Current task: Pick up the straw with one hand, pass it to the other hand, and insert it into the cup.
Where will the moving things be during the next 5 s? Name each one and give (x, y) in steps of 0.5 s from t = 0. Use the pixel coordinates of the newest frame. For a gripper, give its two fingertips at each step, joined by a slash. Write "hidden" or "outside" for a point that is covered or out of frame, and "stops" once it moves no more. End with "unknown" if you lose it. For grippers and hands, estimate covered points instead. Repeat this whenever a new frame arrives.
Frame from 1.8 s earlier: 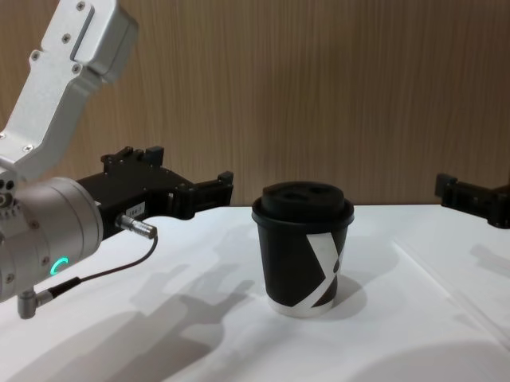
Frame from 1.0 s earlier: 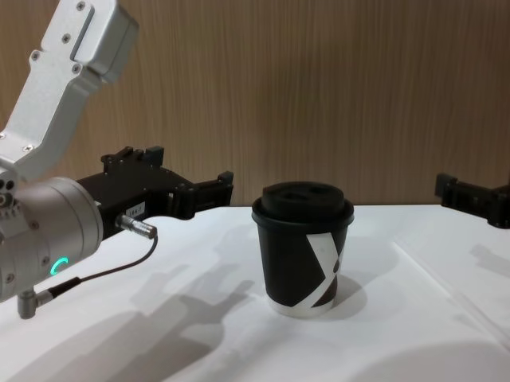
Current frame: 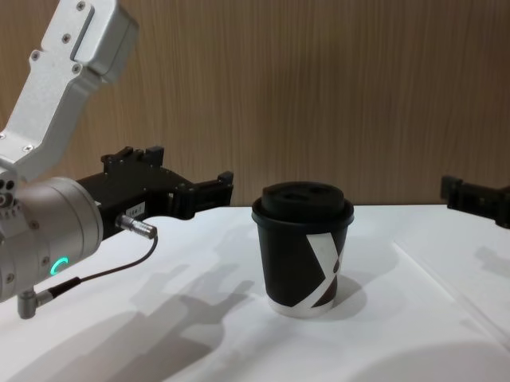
white straw: (454, 296) (454, 296) (454, 296) (454, 296) (454, 296) (454, 297) (453, 297) (453, 298) (453, 299) (443, 295) (456, 285)
right gripper: (446, 189)/(508, 184) (430, 236)/(500, 228) (419, 279)/(493, 267) (430, 293)/(503, 279) (437, 298)/(508, 286) (442, 301)/(504, 290) (448, 302)/(493, 294) (455, 304)/(483, 298) (458, 305)/(475, 301) (460, 306)/(472, 302) (474, 290)/(484, 287)

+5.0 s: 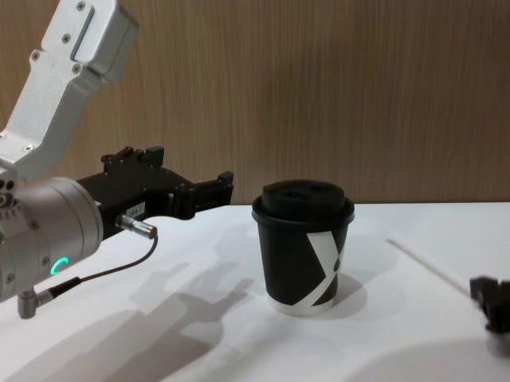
white straw: (456, 285) (457, 185) (453, 88) (429, 23) (392, 4) (347, 0) (318, 0) (303, 0) stops
left gripper: (228, 186)/(158, 158) (228, 186)/(158, 158) (228, 186)/(158, 158) (228, 186)/(158, 158) (228, 186)/(158, 158) (228, 186)/(158, 158) (228, 184)/(157, 156) (229, 170)/(158, 147) (240, 113)/(169, 107) (259, 19)/(188, 20) outside
right gripper: (474, 290)/(484, 287) (475, 196)/(485, 193) (472, 103)/(481, 100) (445, 38)/(455, 34) (411, 8)/(421, 6) (366, 0)/(375, 0) (336, 0)/(345, 0) (321, 0)/(331, 0) (317, 0)/(326, 0) stops

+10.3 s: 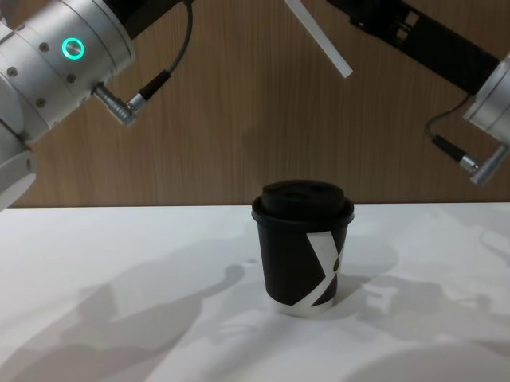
white straw: (289, 0) (282, 13) (272, 36) (272, 44) (276, 56) (282, 69) (288, 81) (295, 90) (297, 92) (296, 90) (295, 96)
left gripper: outside outside outside outside outside outside (285, 8)/(274, 10) (294, 19)/(283, 21) (299, 23)/(288, 24) (299, 20)/(288, 22) (300, 27)/(289, 29)
right gripper: (306, 0)/(328, 0) (304, 0)/(327, 0) (308, 0)/(328, 0) (327, 0)/(338, 0) (342, 2)/(347, 7) (356, 6)/(355, 15) (367, 8)/(361, 22) stops

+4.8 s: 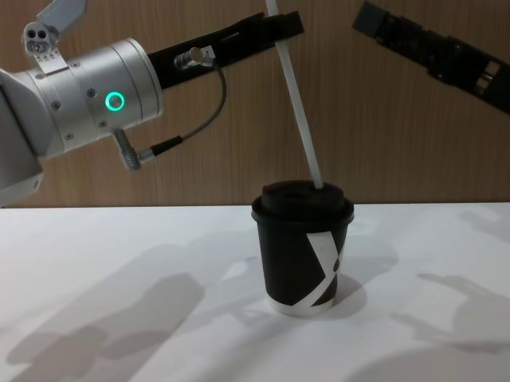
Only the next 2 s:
white straw: (293, 92) (298, 102) (307, 114) (315, 159) (321, 179)
left gripper: (297, 22)/(286, 24) (304, 34)/(293, 36) (315, 49)/(301, 50) (331, 65)/(305, 68) (327, 72)/(284, 78)
right gripper: (367, 10)/(361, 24) (367, 10)/(361, 24) (367, 10)/(361, 24) (367, 9)/(361, 23) (367, 3)/(362, 9)

